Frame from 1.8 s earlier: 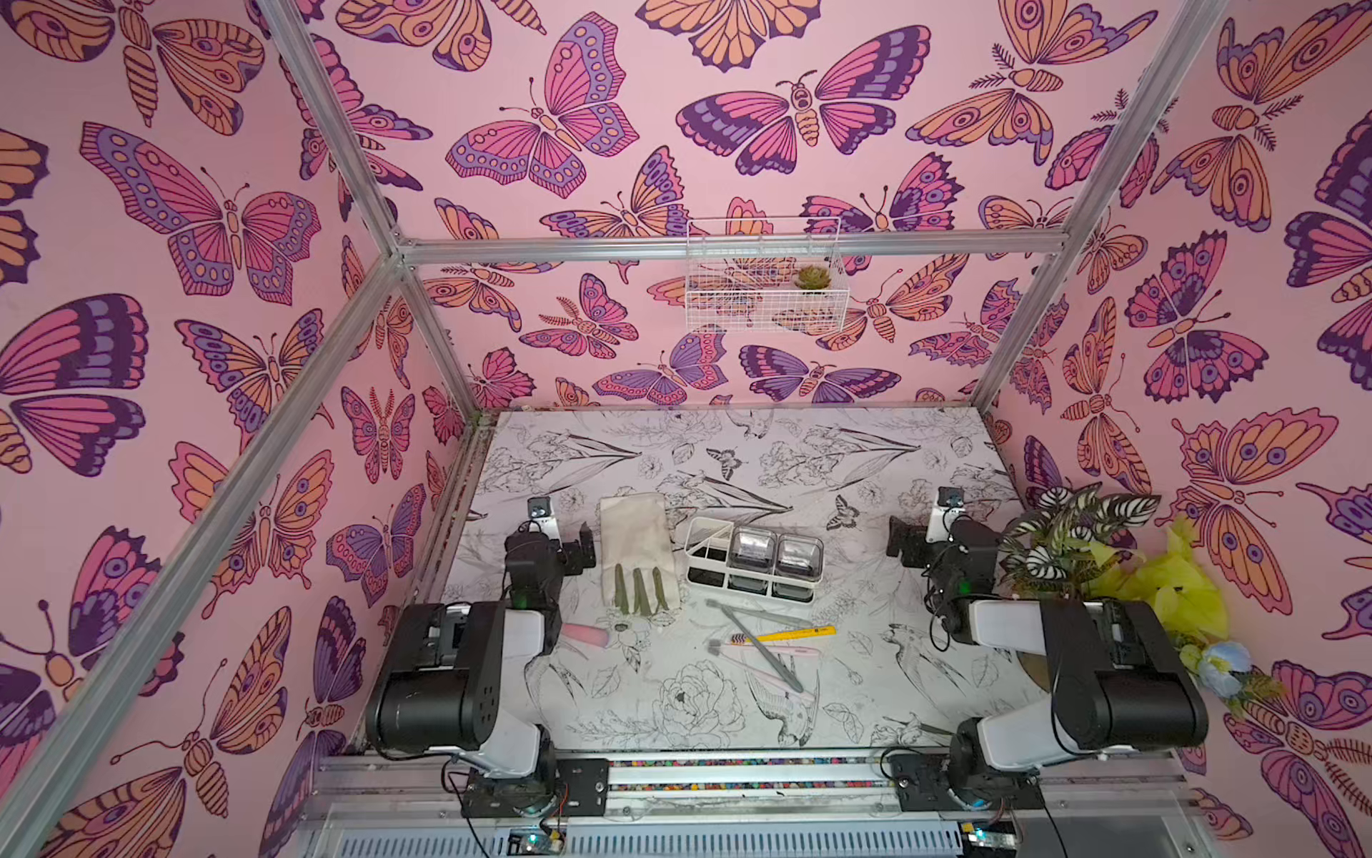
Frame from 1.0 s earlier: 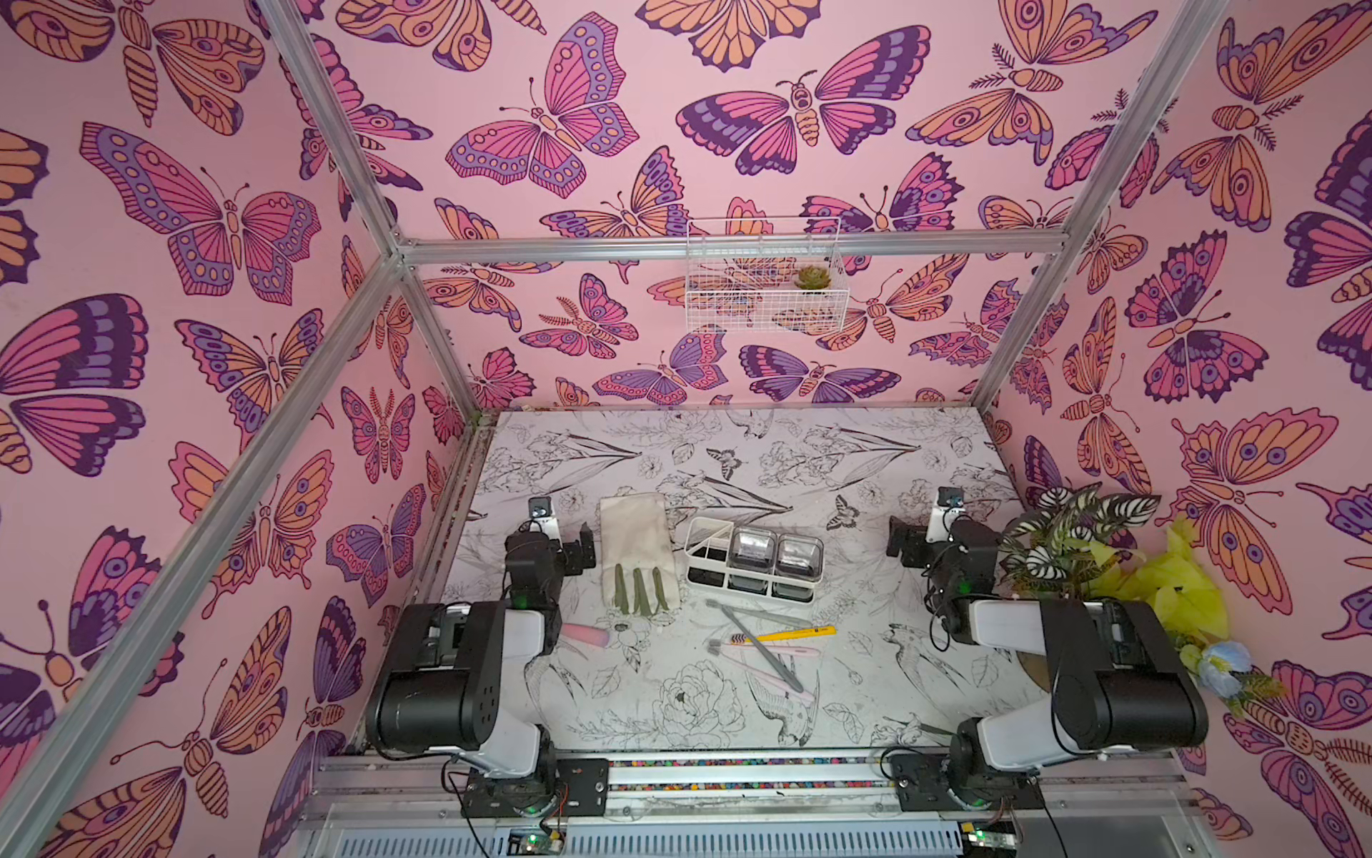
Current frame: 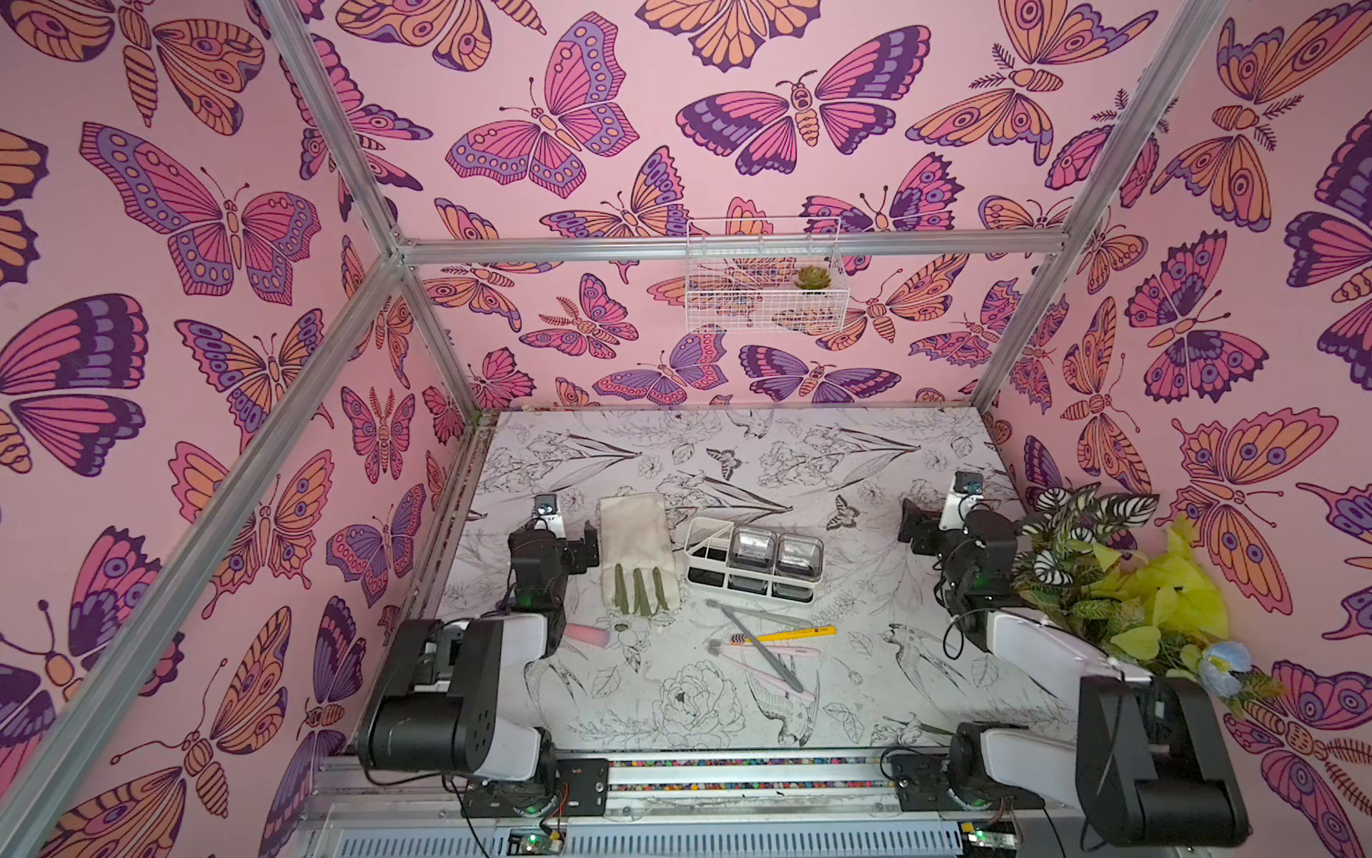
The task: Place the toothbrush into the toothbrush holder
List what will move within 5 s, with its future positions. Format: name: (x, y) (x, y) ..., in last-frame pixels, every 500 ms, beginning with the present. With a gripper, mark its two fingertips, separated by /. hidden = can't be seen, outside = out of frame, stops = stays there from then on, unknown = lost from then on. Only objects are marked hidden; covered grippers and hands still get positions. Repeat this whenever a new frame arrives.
left gripper: (527, 523)/(590, 523) (578, 515)/(644, 517) (583, 555)/(644, 557) (580, 568)/(639, 568) (579, 568)/(637, 568) (579, 568)/(637, 568) (579, 568)/(637, 568) (580, 567)/(639, 568) (605, 559)/(659, 569) (652, 549)/(693, 571) (673, 548)/(707, 566)
right gripper: (905, 502)/(967, 500) (844, 534)/(900, 524) (812, 616)/(856, 591) (782, 651)/(812, 622) (762, 659)/(784, 634) (757, 659)/(777, 638) (756, 659)/(771, 644) (755, 656)/(765, 648) (758, 647)/(766, 639) (754, 639)/(762, 633) (739, 636)/(748, 630)

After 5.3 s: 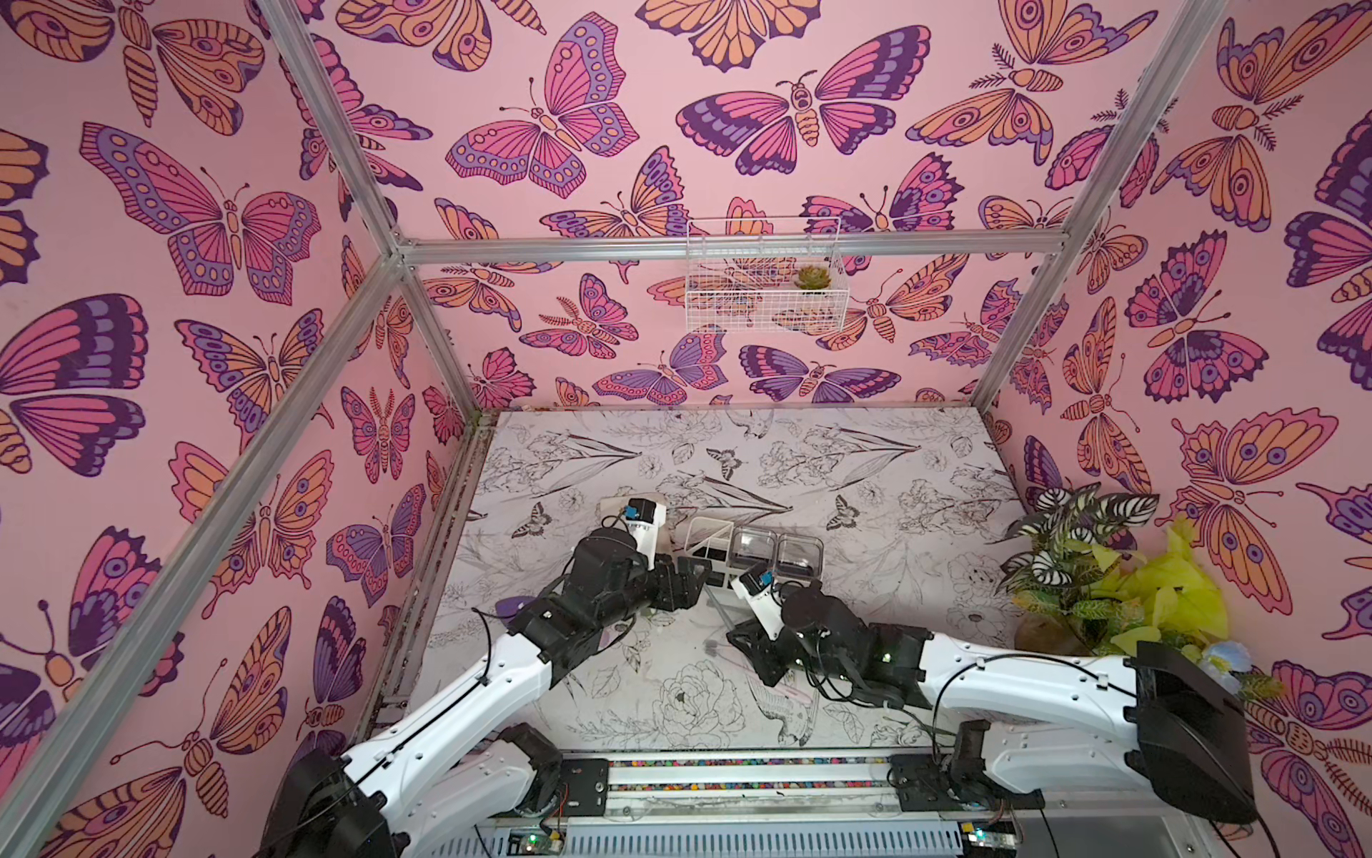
gray toothbrush: (744, 624) (729, 618) (718, 615) (709, 613) (703, 610) (704, 588) (705, 563) (699, 533) (695, 522) (700, 525) (703, 530)
left gripper: (682, 549)/(712, 564) (688, 554)/(703, 563) (690, 555)/(696, 560) (686, 553)/(692, 558) (686, 552)/(693, 556) (692, 531)/(699, 533) (697, 506)/(705, 506) (699, 484)/(707, 485) (702, 477)/(711, 479) (708, 484)/(717, 486) (711, 495)/(720, 497)
right gripper: (729, 633)/(737, 626) (710, 625)/(719, 619) (698, 622)/(707, 615) (693, 620)/(709, 606) (701, 621)/(731, 598) (764, 611)/(800, 588) (826, 601)/(868, 580) (842, 610)/(890, 593) (847, 619)/(895, 603) (830, 622)/(875, 602) (824, 622)/(868, 599)

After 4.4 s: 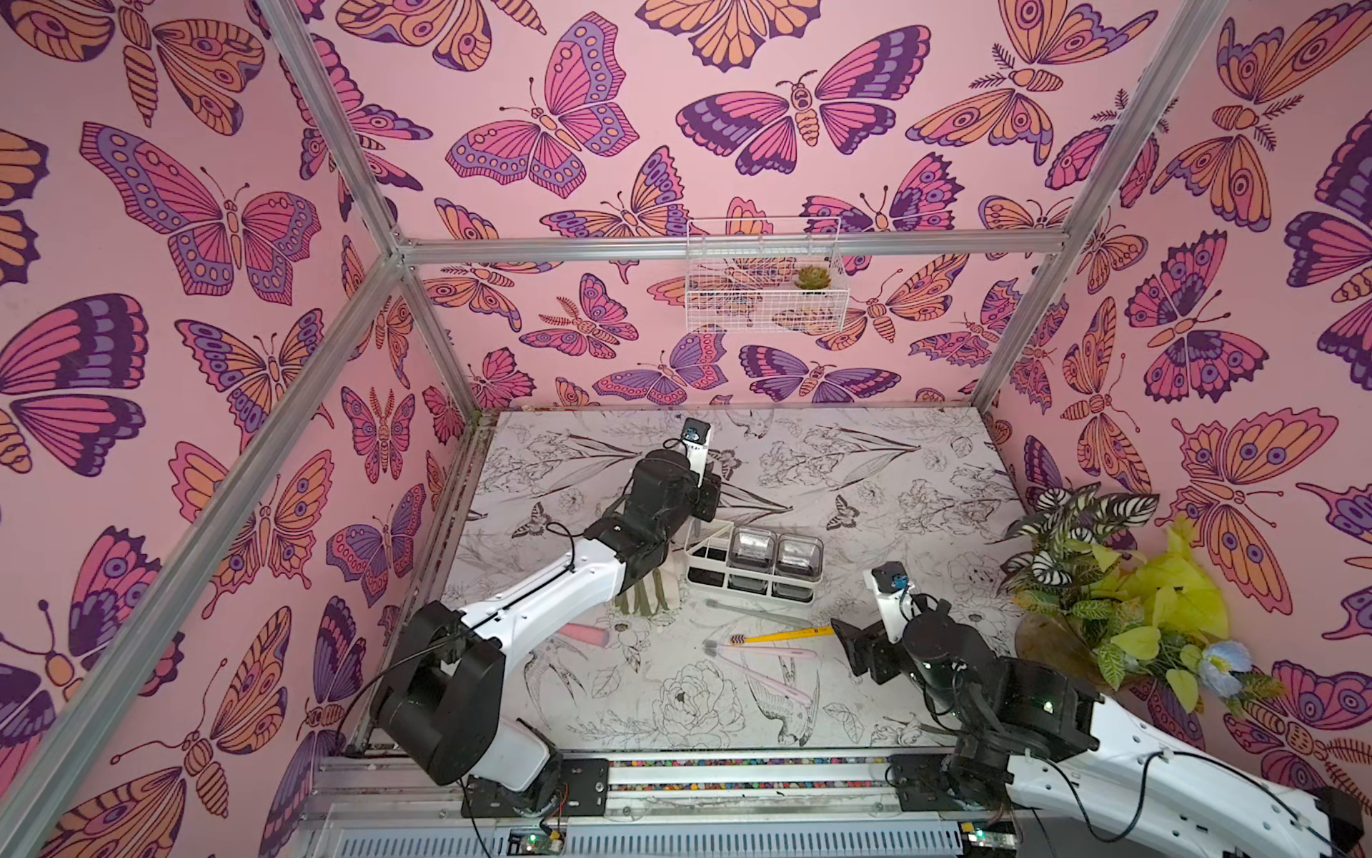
left gripper: (707, 480)/(716, 483) (710, 492)/(719, 494) (713, 503)/(722, 506) (716, 515)/(725, 517) (710, 495)/(733, 498) (699, 487)/(740, 495) (686, 472)/(735, 483) (677, 494)/(730, 512) (671, 544)/(720, 564) (669, 564)/(719, 587) (656, 564)/(708, 583)
right gripper: (832, 622)/(877, 603) (825, 622)/(870, 600) (819, 622)/(862, 597) (812, 622)/(855, 594) (808, 624)/(851, 594) (810, 624)/(853, 594) (815, 622)/(857, 592) (816, 622)/(863, 598) (821, 610)/(870, 592) (819, 618)/(862, 596) (804, 638)/(842, 610)

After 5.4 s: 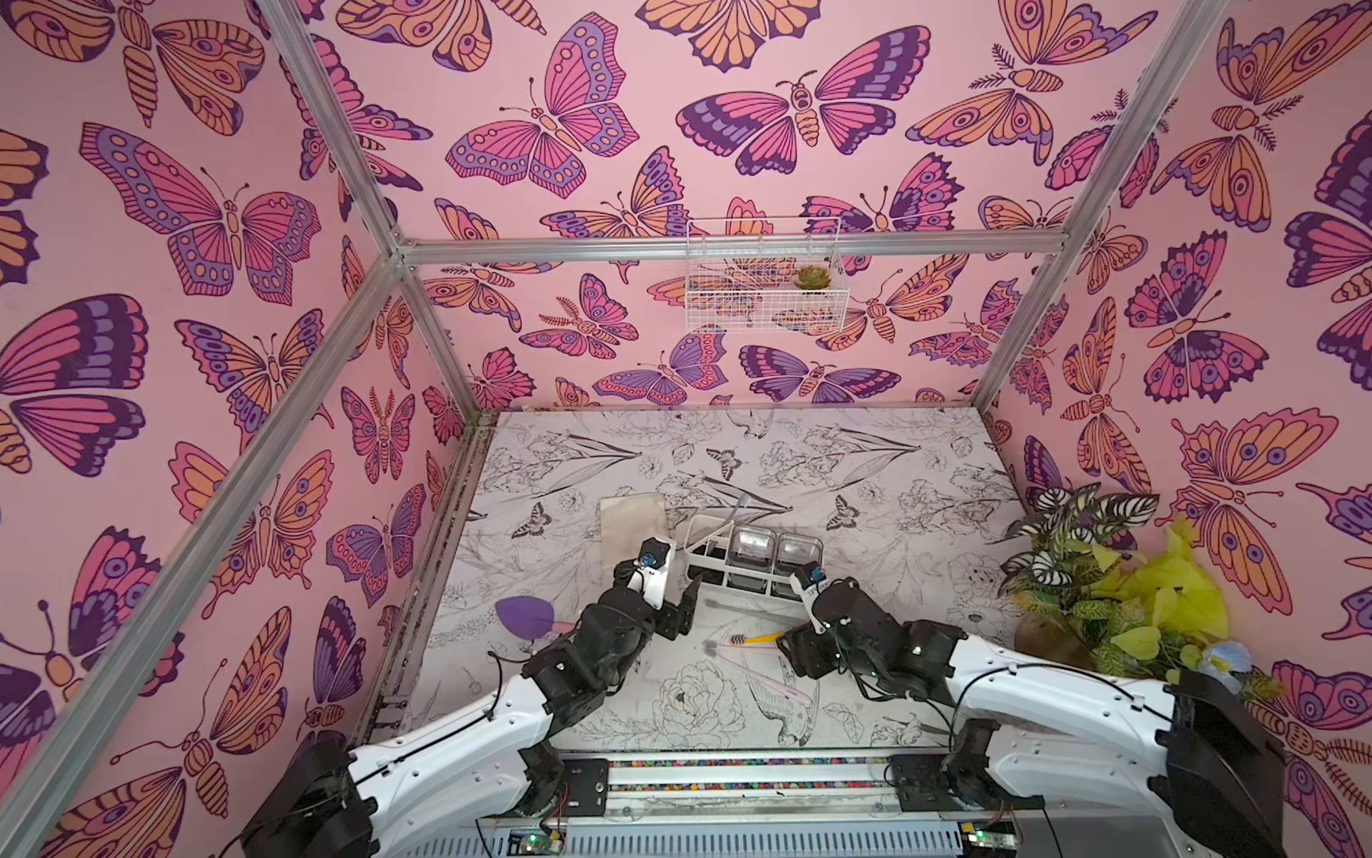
yellow toothbrush: (785, 635) (785, 635) hidden hidden hidden (780, 663) (773, 665) (767, 665) (776, 659) (789, 648) (797, 644)
left gripper: (645, 564)/(699, 581) (638, 564)/(692, 578) (635, 562)/(689, 576) (635, 562)/(690, 575) (637, 562)/(692, 575) (640, 562)/(694, 576) (641, 562)/(695, 577) (641, 562)/(695, 577) (645, 562)/(699, 578) (662, 561)/(714, 581) (685, 557)/(734, 581)
right gripper: (776, 641)/(808, 616) (739, 647)/(767, 622) (736, 646)/(759, 622) (731, 643)/(754, 621) (729, 640)/(751, 621) (733, 638)/(749, 625) (736, 637)/(747, 628) (739, 635)/(747, 628) (751, 626)/(760, 619) (765, 613)/(774, 608) (771, 609)/(780, 605)

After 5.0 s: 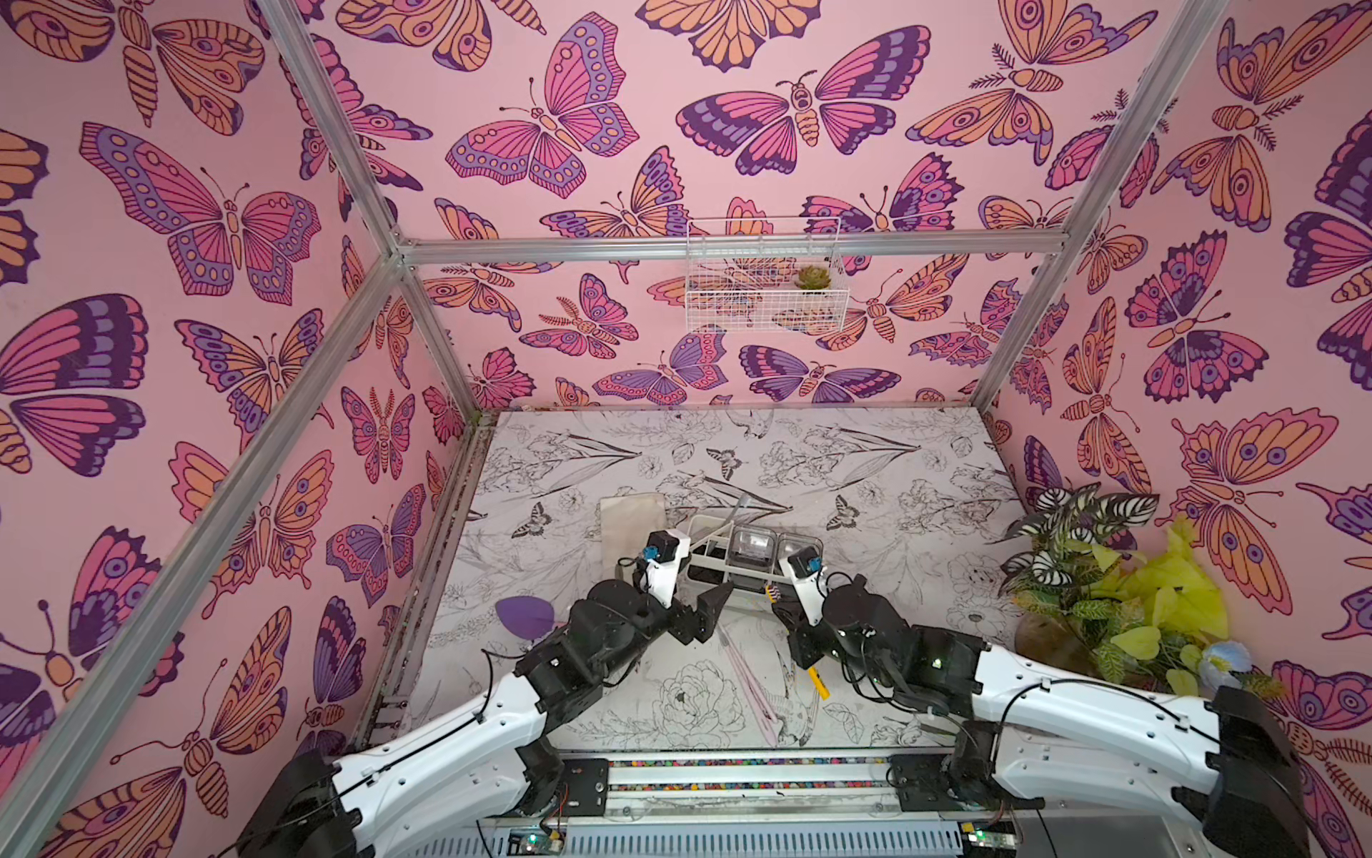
yellow toothbrush: (798, 643) (795, 648) (793, 645) (791, 641) (790, 633) (788, 624) (787, 619) stops
left gripper: (684, 558)/(733, 581) (699, 549)/(742, 573) (718, 552)/(756, 574) (737, 553)/(770, 576) (750, 553)/(776, 578) (755, 554)/(776, 579) (761, 559)/(773, 575) stops
right gripper: (772, 609)/(780, 605) (767, 611)/(776, 607) (766, 610)/(775, 606) (765, 607)/(774, 603) (766, 601)/(775, 596) (767, 593)/(776, 589) (767, 589)/(776, 585) (769, 586)/(777, 582) (768, 582)/(778, 578) (767, 581)/(780, 577) (766, 585)/(789, 574)

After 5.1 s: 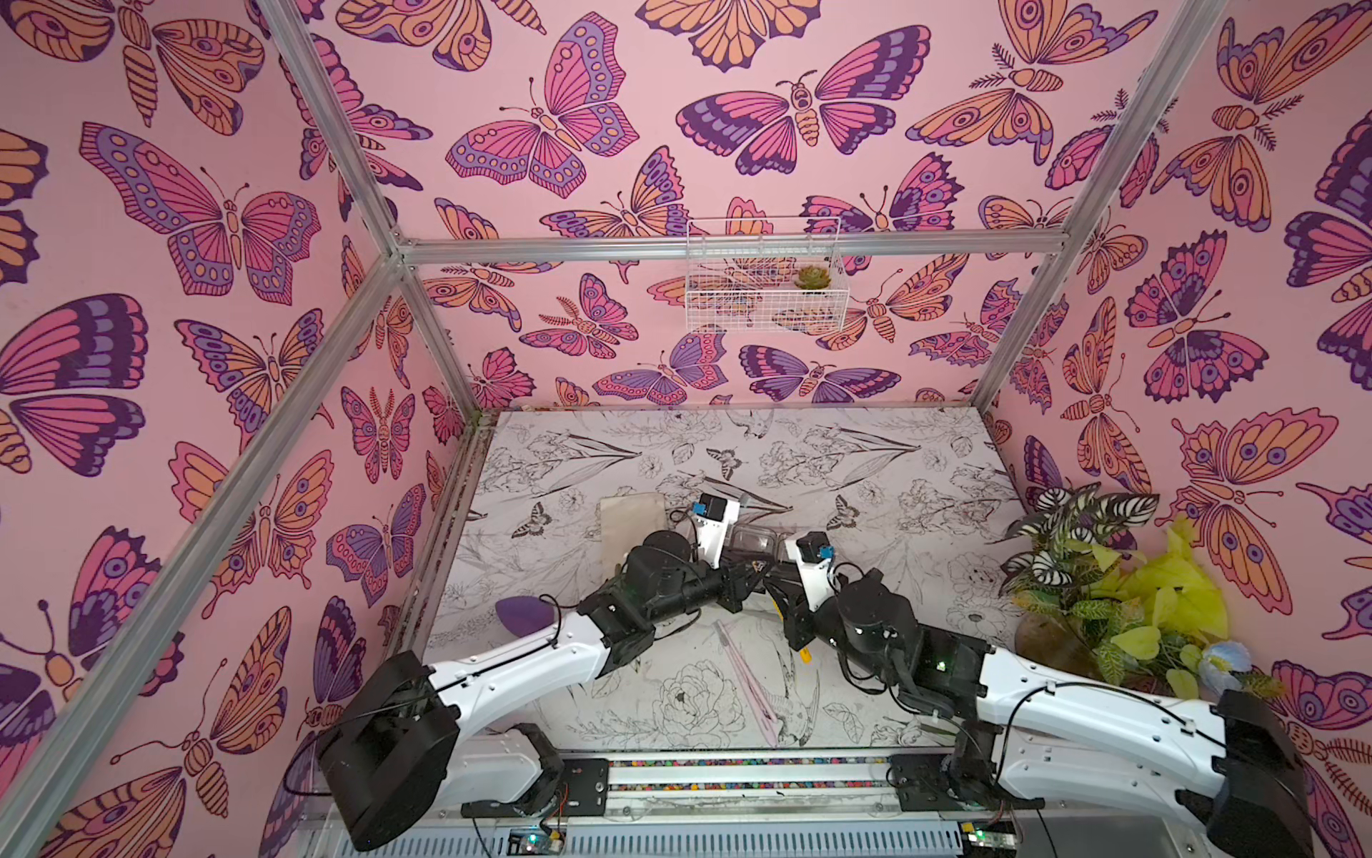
yellow toothbrush: (782, 611) (780, 613) (773, 605) (755, 568) (730, 544) (716, 530) (710, 521) hidden hidden hidden hidden
left gripper: (761, 562)/(767, 566) (761, 564)/(767, 568) (756, 553)/(762, 558) (741, 522)/(747, 526) (727, 511)/(734, 516) (722, 498)/(729, 503) (721, 489)/(727, 493) (725, 492)/(731, 496) (728, 502)/(735, 506) stops
right gripper: (765, 586)/(791, 573) (778, 590)/(810, 573) (798, 592)/(834, 574) (821, 595)/(867, 577) (839, 598)/(890, 580) stops

